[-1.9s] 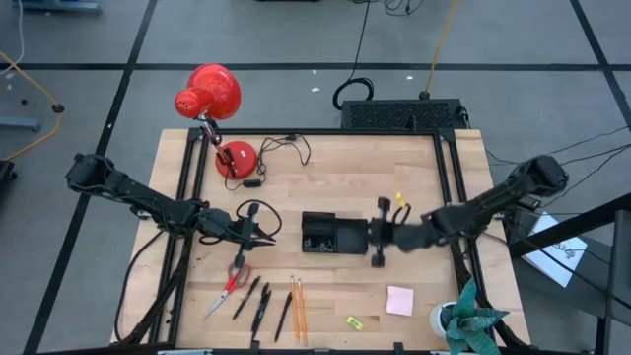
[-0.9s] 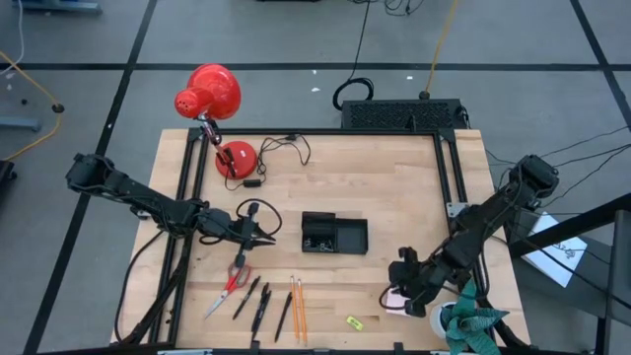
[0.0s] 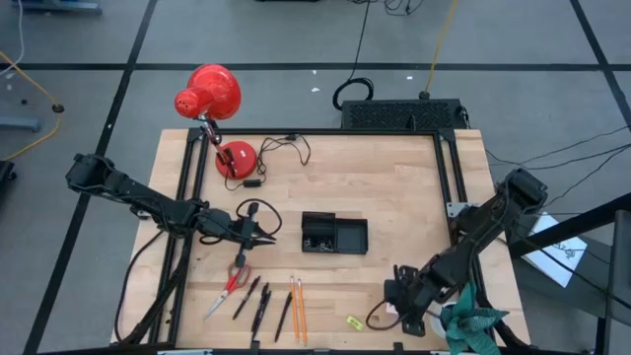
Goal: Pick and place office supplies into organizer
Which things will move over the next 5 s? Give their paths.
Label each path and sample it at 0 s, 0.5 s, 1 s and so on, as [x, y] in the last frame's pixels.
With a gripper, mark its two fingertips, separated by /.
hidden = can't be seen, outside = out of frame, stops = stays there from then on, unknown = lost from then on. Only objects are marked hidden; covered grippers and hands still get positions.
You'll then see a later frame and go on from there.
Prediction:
pink sticky note pad: [399, 301] [399, 301] [399, 301] [399, 301] [399, 301] [399, 301] [396, 301] [390, 297] [377, 275] [360, 239] [355, 231]
robot's right gripper: [400, 318]/[399, 302] [394, 312]/[392, 295] [394, 313]/[394, 294] [401, 313]/[404, 288] [401, 305]/[405, 282] [398, 296]/[400, 284] [399, 292]/[399, 292] [389, 290]/[389, 290] [377, 264]/[377, 264] [364, 225]/[364, 225] [355, 221]/[355, 221]

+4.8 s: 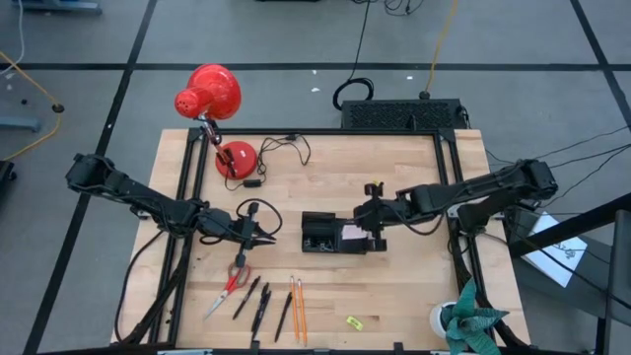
robot's right gripper: [357, 221]/[357, 221] [354, 229]/[354, 229] [352, 229]/[351, 226] [349, 225]/[348, 213] [352, 241]/[351, 228] [355, 294]/[350, 272] [351, 332]/[348, 309] [348, 326]/[351, 306] [354, 332]/[358, 316] stops

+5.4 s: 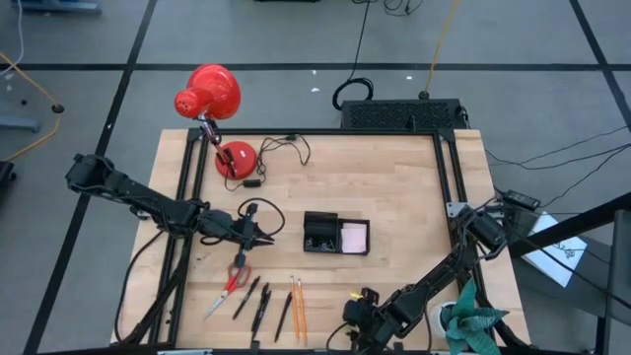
yellow-green eraser: hidden [354, 323] [353, 322] [353, 322] [348, 295] [344, 281] [336, 269] [328, 257] [319, 244] stops
robot's right gripper: [359, 329]/[362, 314] [371, 324]/[372, 311] [369, 308]/[369, 301] [362, 301]/[363, 297] [355, 289]/[355, 287] [351, 278]/[351, 276] [333, 272]/[333, 269] [328, 254]/[328, 251] [324, 244]/[324, 241] stops

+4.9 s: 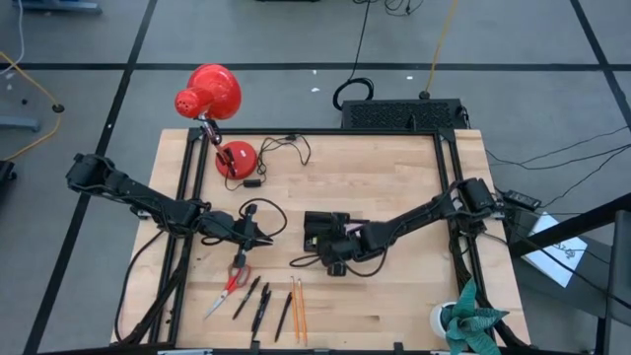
robot's left gripper: [273, 242]/[273, 245] [273, 242]/[273, 245] [273, 242]/[273, 245] [274, 242]/[273, 245] [273, 242]/[273, 245] [274, 244]/[273, 247] [272, 264]/[272, 267] [273, 269]/[274, 272] [291, 288]/[291, 291] [289, 279]/[290, 282] [289, 287]/[290, 289]
robot's right gripper: [326, 242]/[326, 239] [327, 243]/[328, 236] [320, 243]/[321, 234] [314, 249]/[313, 245] [336, 230]/[336, 229] [357, 221]/[357, 221] [366, 211]/[366, 211] stops

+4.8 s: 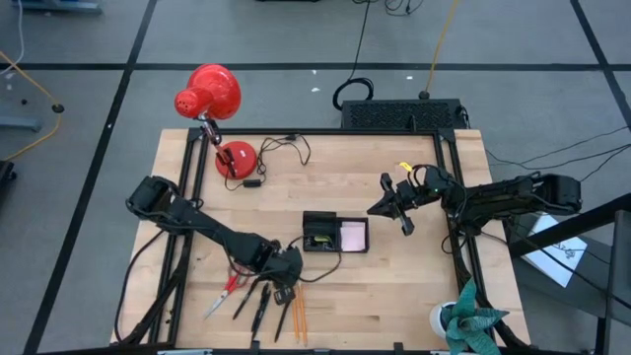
robot's left gripper: [291, 277]/[291, 280] [297, 308]/[298, 310] [325, 324]/[327, 325] [314, 301]/[316, 302] [310, 298]/[312, 299] [311, 290]/[315, 292] [301, 289]/[316, 296] [298, 293]/[312, 300] [301, 289]/[315, 297] [306, 285]/[319, 294] [303, 280]/[315, 290]

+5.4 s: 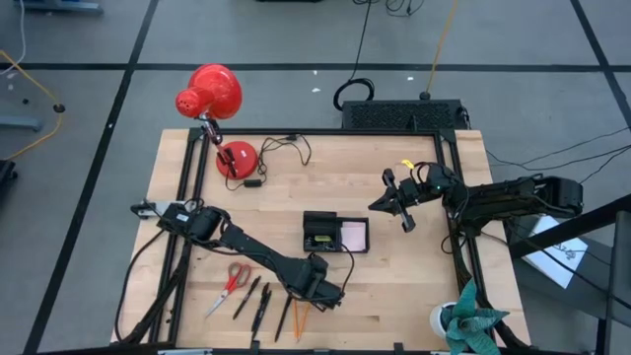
orange pencil: [308, 309] [306, 308] [305, 308] [305, 308] [305, 308] [304, 308] [304, 308] [297, 302] hidden hidden [365, 347]
orange pencil: [295, 309] [295, 309] [295, 309] [295, 309] [295, 309] [295, 309] [295, 309] [287, 309] [287, 309] [280, 304] [276, 302]
black pen: [283, 317] [283, 317] [283, 317] [283, 317] [283, 317] [283, 317] [283, 317] [270, 309] stops
robot's left gripper: [297, 273]/[308, 284] [301, 278]/[309, 284] [302, 279]/[308, 284] [303, 278]/[310, 282] [305, 276]/[312, 278] [305, 275]/[312, 278] [305, 276]/[312, 279] [307, 276]/[308, 276] [322, 253]/[323, 254] [333, 257]/[334, 258] [323, 277]/[323, 277]

